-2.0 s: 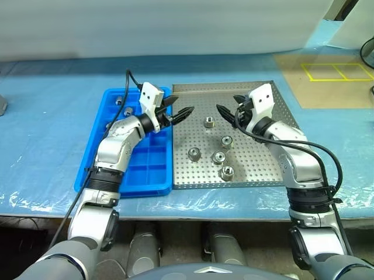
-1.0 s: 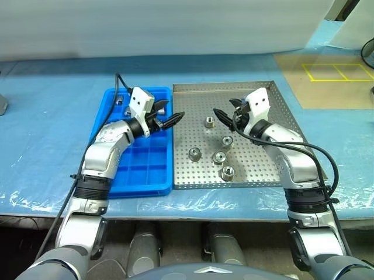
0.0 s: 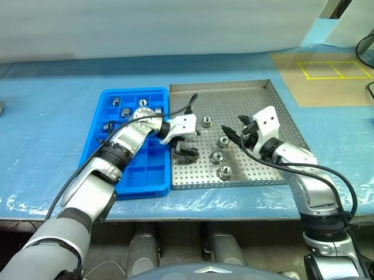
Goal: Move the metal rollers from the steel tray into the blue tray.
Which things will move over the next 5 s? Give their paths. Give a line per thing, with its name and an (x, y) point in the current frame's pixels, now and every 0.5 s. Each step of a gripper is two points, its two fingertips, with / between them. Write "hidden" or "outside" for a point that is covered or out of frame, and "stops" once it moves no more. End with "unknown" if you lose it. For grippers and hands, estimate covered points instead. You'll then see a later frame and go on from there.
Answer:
metal roller: (193, 153) (192, 153) (191, 153) (195, 132) (138, 121) (114, 136) (111, 145) (111, 153) stops
metal roller: (217, 157) (215, 156) (214, 156) (213, 156) (221, 158) (230, 160) (230, 160) (228, 160) stops
metal roller: (225, 173) (223, 172) (222, 171) (221, 171) (228, 174) (237, 177) (237, 177) (236, 177) stops
metal roller: (224, 142) (222, 141) (221, 141) (219, 140) (227, 143) (238, 146) hidden hidden hidden hidden (236, 145)
left gripper: (199, 155)/(199, 135) (199, 166)/(201, 146) (197, 161)/(198, 148) (203, 139)/(203, 125) (150, 124)/(142, 112) (126, 136)/(116, 128) (123, 144)/(113, 136) (124, 152)/(114, 144) (128, 146)/(116, 136) (138, 138)/(126, 126) (175, 127)/(166, 110)
right gripper: (221, 125)/(238, 116) (227, 128)/(244, 119) (228, 127)/(247, 118) (222, 120)/(240, 110) (189, 118)/(202, 104) (168, 129)/(176, 112) (168, 142)/(174, 125) (170, 143)/(176, 127) (175, 143)/(181, 128) (183, 142)/(191, 127) (210, 141)/(220, 127)

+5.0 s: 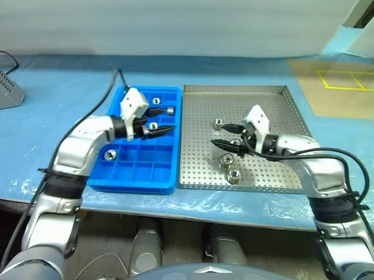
metal roller: (110, 155) (96, 164) (97, 163) (95, 166) stops
metal roller: (227, 160) (215, 156) (216, 156) (214, 156) (214, 157) (214, 157) (214, 156) (215, 155) (217, 152) (216, 150) (215, 147)
metal roller: (234, 176) (223, 172) (224, 171) (221, 170) (220, 168) (220, 168) (221, 167) (222, 166) (224, 163) (223, 160) (223, 157)
metal roller: (236, 145) (221, 141) (223, 140) (220, 140) (220, 140) (221, 140) (221, 141) (221, 141) (222, 141) (221, 141) (219, 139)
left gripper: (175, 127)/(166, 110) (217, 156)/(215, 138) (221, 164)/(222, 145) (219, 165)/(220, 147) (218, 163)/(220, 146) (218, 163)/(220, 146) (219, 163)/(220, 146) (219, 161)/(219, 146) (219, 158)/(218, 144) (218, 156)/(216, 142) (217, 153)/(214, 139)
right gripper: (210, 141)/(220, 127) (235, 142)/(250, 130) (240, 145)/(257, 134) (241, 144)/(258, 133) (239, 144)/(256, 134) (234, 148)/(249, 137) (227, 160)/(241, 147) (225, 169)/(238, 154) (226, 167)/(238, 153) (224, 173)/(235, 158) (223, 171)/(234, 156)

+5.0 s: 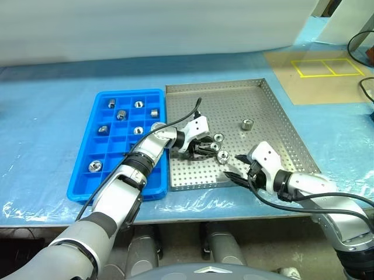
metal roller: (215, 147) (216, 142) (215, 137) (214, 137) (215, 138) (216, 138) (217, 139) (215, 138) (217, 126) (212, 138) (222, 125)
metal roller: (223, 157) (225, 151) (224, 146) (223, 145) (232, 143) (247, 140) (257, 138) (259, 153) stops
metal roller: (219, 139) (218, 134) (216, 130) (215, 129) (216, 130) (217, 131) (218, 131) (216, 131) (220, 118) (217, 131) (227, 118)
left gripper: (217, 153)/(214, 139) (219, 147)/(215, 136) (218, 142)/(213, 131) (218, 142)/(212, 131) (218, 142)/(213, 131) (219, 143)/(214, 132) (220, 143)/(215, 132) (218, 143)/(213, 132) (220, 131)/(215, 120) (214, 143)/(210, 130) (224, 127)/(220, 119)
right gripper: (223, 171)/(234, 156) (220, 158)/(232, 145) (215, 152)/(229, 140) (216, 148)/(227, 138) (226, 146)/(235, 136) (241, 143)/(249, 132) (250, 142)/(259, 130) (250, 157)/(269, 141) (227, 135)/(246, 118) (228, 134)/(247, 118) (227, 132)/(244, 108)

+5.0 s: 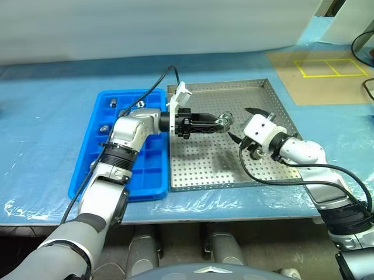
metal roller: (222, 125) (223, 127) (219, 134) (214, 144) (209, 152) (210, 152) (211, 152) (211, 152) (208, 151) stops
metal roller: (227, 118) (227, 121) (223, 127) (219, 136) (216, 143) (216, 143) (217, 143) (217, 144) (214, 143) (212, 143) (211, 141)
left gripper: (224, 127)/(220, 119) (225, 130)/(221, 121) (222, 137)/(216, 126) (217, 146)/(210, 132) (213, 148)/(207, 134) (212, 145)/(206, 130) (217, 144)/(210, 129) (220, 140)/(215, 124) (225, 137)/(220, 121) (211, 152)/(209, 135) (206, 157)/(205, 141)
right gripper: (227, 132)/(244, 108) (223, 135)/(237, 108) (225, 139)/(242, 119) (225, 146)/(241, 127) (221, 153)/(237, 135) (219, 149)/(235, 131) (222, 143)/(239, 126) (248, 149)/(270, 133) (260, 155)/(285, 140) (250, 153)/(274, 137) (247, 155)/(270, 139)

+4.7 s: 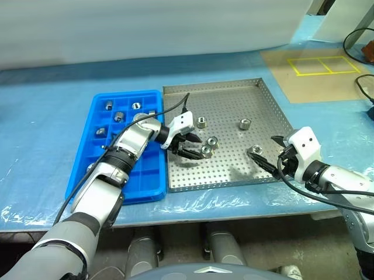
metal roller: (206, 151) (206, 149) (205, 146) (205, 142) (205, 137) (203, 137) (203, 149) (207, 149) (211, 148) stops
metal roller: (255, 151) (250, 147) (246, 143) (246, 139) (246, 138) (246, 138) (247, 138) (245, 137) (243, 137) hidden (247, 138)
metal roller: (212, 143) (210, 140) (207, 138) (207, 133) (208, 127) (210, 126) (212, 139) (216, 139) (219, 138) (221, 139) (231, 146)
left gripper: (205, 157)/(203, 142) (208, 156)/(206, 141) (211, 154)/(210, 140) (209, 148)/(209, 136) (208, 143)/(208, 131) (206, 144)/(204, 130) (205, 157)/(205, 142) (210, 157)/(209, 142) (213, 156)/(212, 141) stops
right gripper: (248, 153)/(271, 137) (247, 156)/(269, 140) (247, 159)/(268, 143) (245, 160)/(266, 144) (239, 157)/(258, 140) (232, 151)/(245, 130) (228, 145)/(232, 118) (222, 147)/(221, 125) (217, 148)/(213, 131) (217, 147)/(217, 132) (225, 150)/(228, 139)

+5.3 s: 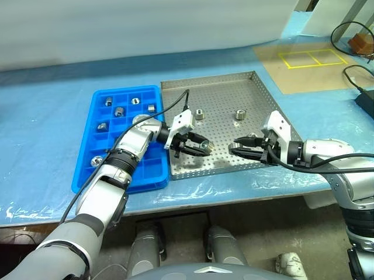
metal roller: (207, 146) (208, 147) (208, 148) (208, 148) (198, 134) (198, 138) (195, 140) (194, 141) (201, 141) stops
left gripper: (210, 155)/(209, 141) (212, 155)/(210, 141) (212, 156)/(210, 142) (212, 156)/(210, 142) (200, 141)/(200, 128) (203, 137)/(201, 123) (203, 130)/(200, 114) (188, 135)/(182, 117) (159, 132)/(151, 117) (156, 135)/(148, 120) (158, 138)/(150, 124)
right gripper: (230, 151)/(234, 141) (222, 147)/(227, 136) (225, 150)/(230, 138) (222, 154)/(231, 134) (222, 149)/(233, 131) (219, 148)/(230, 129) (216, 145)/(227, 125) (208, 139)/(219, 119) (199, 143)/(209, 124) (193, 142)/(202, 123) (192, 142)/(201, 125)

